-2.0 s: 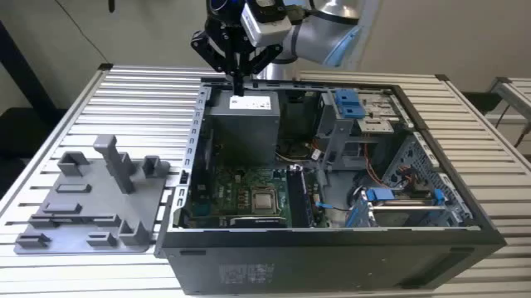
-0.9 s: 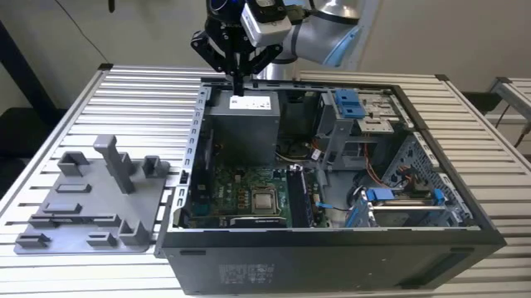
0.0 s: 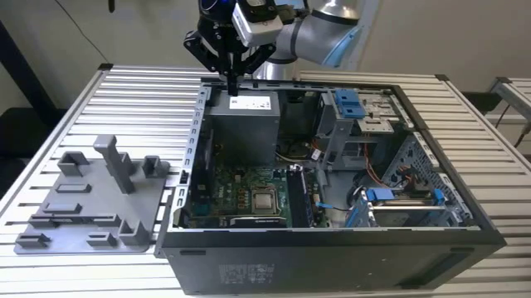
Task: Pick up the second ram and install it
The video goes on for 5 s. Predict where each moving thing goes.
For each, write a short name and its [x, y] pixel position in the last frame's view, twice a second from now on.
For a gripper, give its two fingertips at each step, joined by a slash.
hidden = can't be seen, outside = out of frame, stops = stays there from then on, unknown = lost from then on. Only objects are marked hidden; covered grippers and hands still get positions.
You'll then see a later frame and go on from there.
gripper: [232, 91]/[232, 91] [226, 91]/[226, 91] [223, 91]/[223, 91] [216, 91]/[215, 91] [210, 91]/[209, 91] [202, 91]/[201, 91] [193, 92]/[192, 92] [185, 92]/[185, 92] [178, 92]/[178, 92] [170, 93]/[170, 93] [163, 93]/[163, 93]

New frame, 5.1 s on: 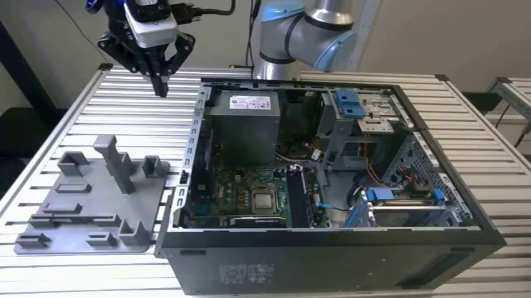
gripper: [163, 93]/[162, 93] [160, 92]/[159, 92] [153, 92]/[152, 92] [144, 92]/[144, 92] [137, 92]/[136, 92] [128, 93]/[128, 93] [118, 93]/[118, 93] [111, 93]/[110, 93] [101, 93]/[101, 93] [91, 93]/[91, 93] [81, 93]/[80, 93]

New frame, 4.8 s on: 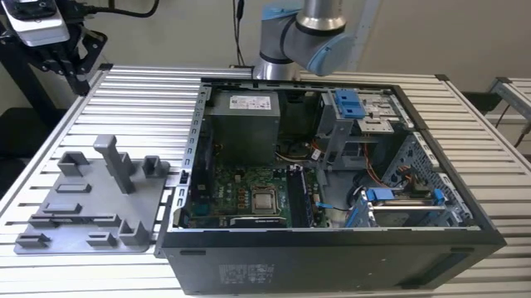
gripper: [85, 93]/[84, 93] [76, 92]/[76, 92] [69, 93]/[68, 93] [63, 93]/[63, 93] [62, 93]/[61, 93] [60, 95]/[60, 95] [56, 101]/[56, 101] [52, 106]/[51, 106] [46, 113]/[46, 113] [41, 119]/[40, 119] [35, 126]/[35, 126]

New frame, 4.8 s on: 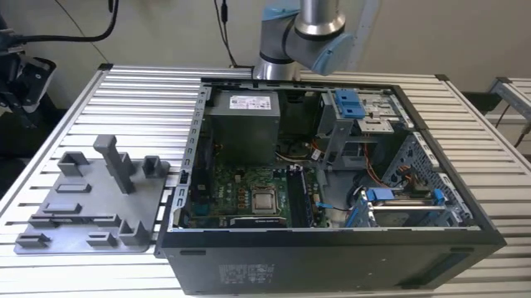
gripper: [37, 123]/[37, 123] [32, 130]/[32, 130] [28, 137]/[27, 137] [25, 140]/[25, 140] stops

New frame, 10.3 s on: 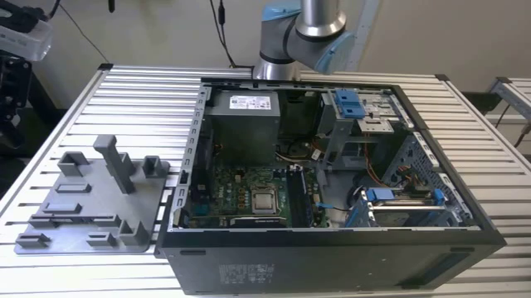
gripper: [17, 145]/[17, 145] [18, 146]/[18, 146] [18, 146]/[18, 146] [18, 146]/[18, 146] [19, 146]/[19, 147] [20, 147]/[19, 147] [20, 147]/[20, 147] [20, 147]/[20, 147] [20, 147]/[20, 148] [21, 145]/[18, 150] [25, 138]/[13, 156]

